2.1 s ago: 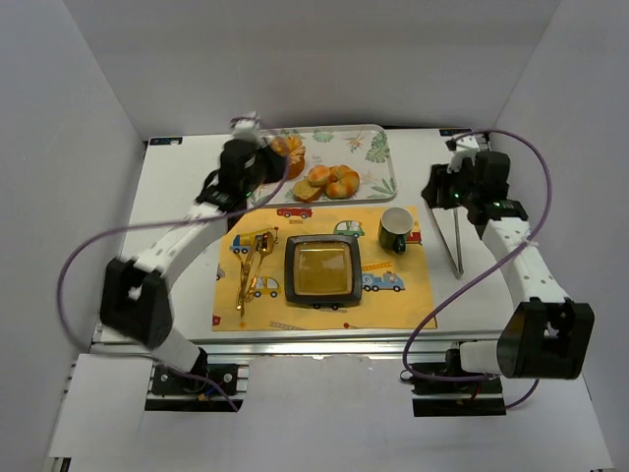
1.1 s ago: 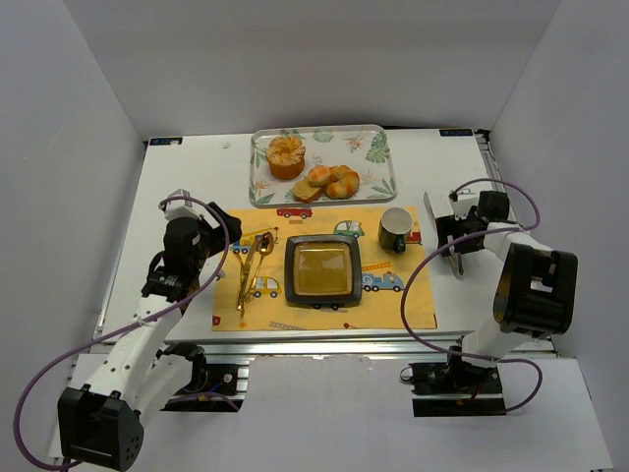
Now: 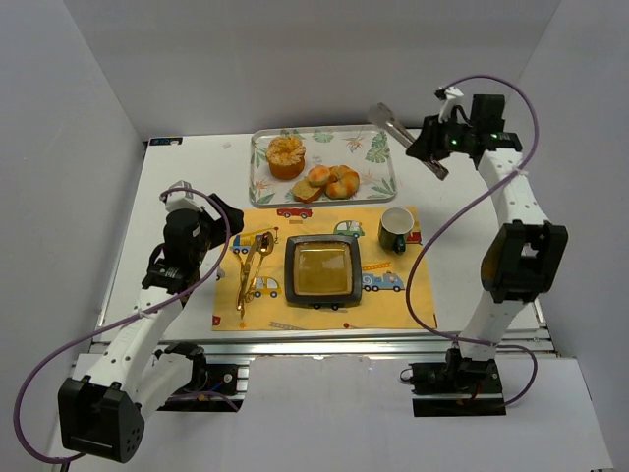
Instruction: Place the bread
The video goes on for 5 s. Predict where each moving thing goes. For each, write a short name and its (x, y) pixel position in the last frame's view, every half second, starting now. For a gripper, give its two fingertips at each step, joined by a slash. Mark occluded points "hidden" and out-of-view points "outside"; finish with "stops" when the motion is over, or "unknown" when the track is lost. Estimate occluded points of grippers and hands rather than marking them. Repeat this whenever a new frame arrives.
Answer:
metal tongs: (407, 140) (385, 157) (382, 173) (379, 181) (379, 184) (380, 187) (383, 180) (377, 184) (372, 240) (371, 248) (371, 235)
ring-shaped bread: (342, 182) (342, 182) (341, 182) (341, 182) (340, 182) (341, 181) (342, 178) (321, 177) (314, 247) (315, 259) (316, 262)
robot's right gripper: (408, 152)/(416, 150) (384, 165)/(391, 168) (383, 176)/(391, 180) (379, 185)/(390, 189) (376, 187)/(385, 192) (375, 195)/(382, 198) (376, 195)/(380, 197) (391, 167)/(394, 168) (371, 227)/(373, 226) (376, 257)/(378, 256) (373, 252)/(378, 249)

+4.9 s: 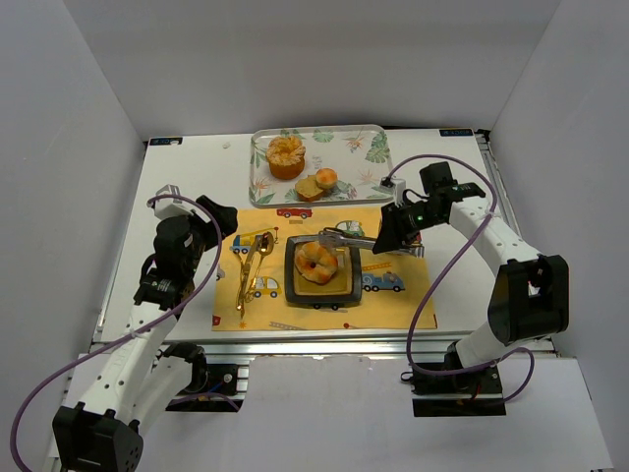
metal tongs: (371, 243) (371, 213) (367, 190) (367, 179) (363, 179) (359, 179) (360, 182) (360, 184) (368, 180) (359, 237) (361, 277)
small round bun: (325, 178) (325, 178) (325, 178) (325, 178) (325, 178) (325, 178) (325, 178) (324, 177) (328, 171) (305, 239) (309, 288)
robot's right gripper: (373, 251)/(378, 248) (373, 222)/(378, 219) (366, 187)/(373, 186) (369, 183)/(378, 185) (363, 184)/(373, 188) (360, 184)/(370, 188) (359, 188)/(369, 192) (360, 191)/(363, 192) (369, 189)/(371, 190) (365, 261)/(366, 258) (369, 280)/(370, 277)

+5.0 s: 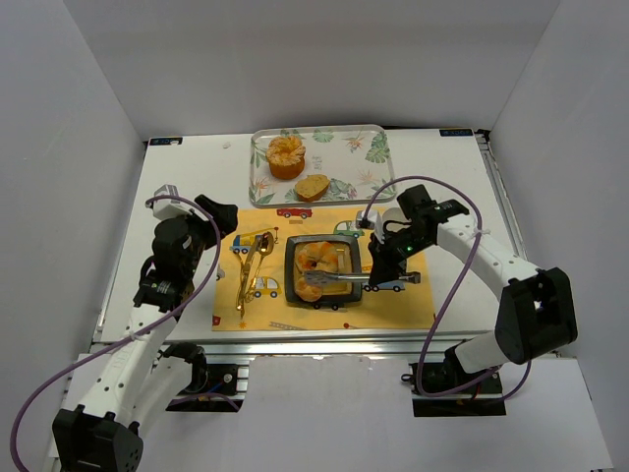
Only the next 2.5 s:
metal tongs: (361, 277) (361, 269) (358, 261) (382, 231) (445, 208) (446, 229)
robot's left gripper: (209, 220)/(234, 205) (209, 219)/(234, 204) (210, 219)/(234, 205) (229, 211)/(232, 209) (269, 239)/(283, 237) (269, 240)/(289, 238)
robot's right gripper: (369, 283)/(370, 280) (367, 277)/(369, 269) (364, 270)/(366, 262) (376, 224)/(376, 224) (448, 232)/(450, 232) (440, 239)/(468, 239)

